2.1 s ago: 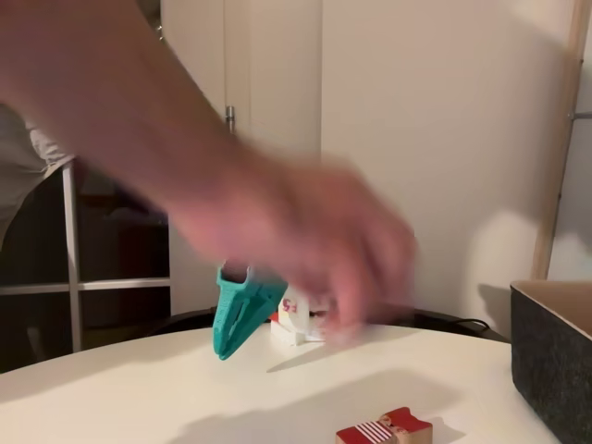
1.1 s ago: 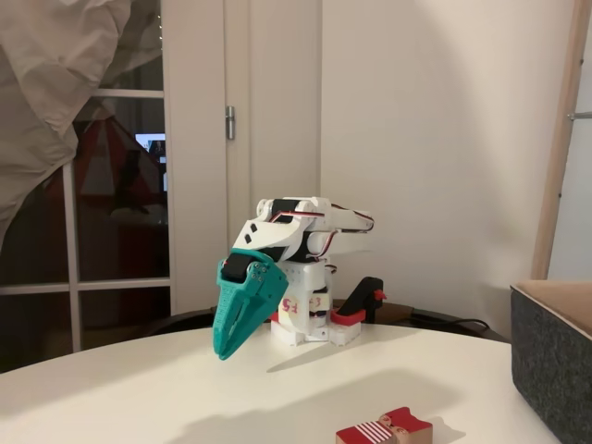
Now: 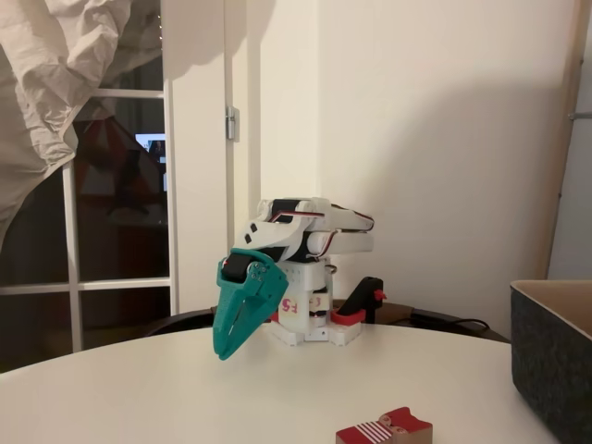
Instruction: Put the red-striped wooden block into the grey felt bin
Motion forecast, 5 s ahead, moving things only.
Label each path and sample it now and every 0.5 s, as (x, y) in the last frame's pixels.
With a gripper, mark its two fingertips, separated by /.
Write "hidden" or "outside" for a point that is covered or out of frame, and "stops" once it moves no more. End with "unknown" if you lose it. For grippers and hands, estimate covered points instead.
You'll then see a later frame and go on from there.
teal gripper: (222, 359)/(217, 352) (222, 359)/(217, 352) (221, 356)/(216, 350) (220, 353)/(215, 347) (217, 292)/(213, 286) (213, 193)/(209, 187) (274, 222)/(272, 217) (356, 321)/(361, 321) (354, 363)/(377, 374) (353, 382)/(388, 404) (355, 397)/(392, 428)

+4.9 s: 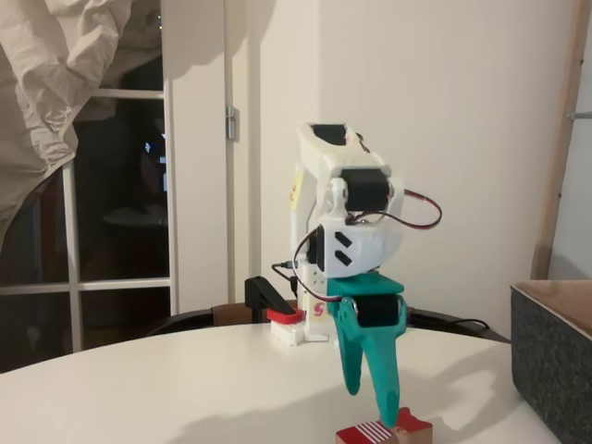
red-striped wooden block: (385, 432) (385, 432) (390, 434) (385, 434) (355, 380) (323, 264) (462, 129) hidden hidden hidden hidden
teal gripper: (353, 394)/(390, 425) (364, 419)/(400, 442) (380, 431)/(401, 442) (376, 435)/(388, 442) (352, 384)/(357, 387) (324, 275)/(324, 265) (464, 153)/(479, 112) outside outside outside (316, 221)/(315, 216)

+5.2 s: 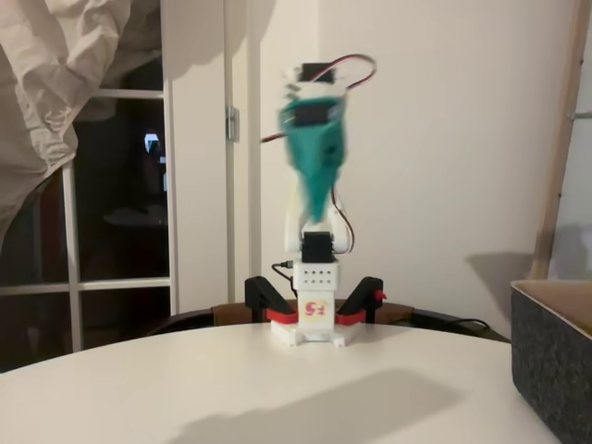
teal gripper: (316, 221)/(315, 216) (228, 310)/(224, 304) (221, 340)/(217, 335) (224, 359)/(221, 353) stops

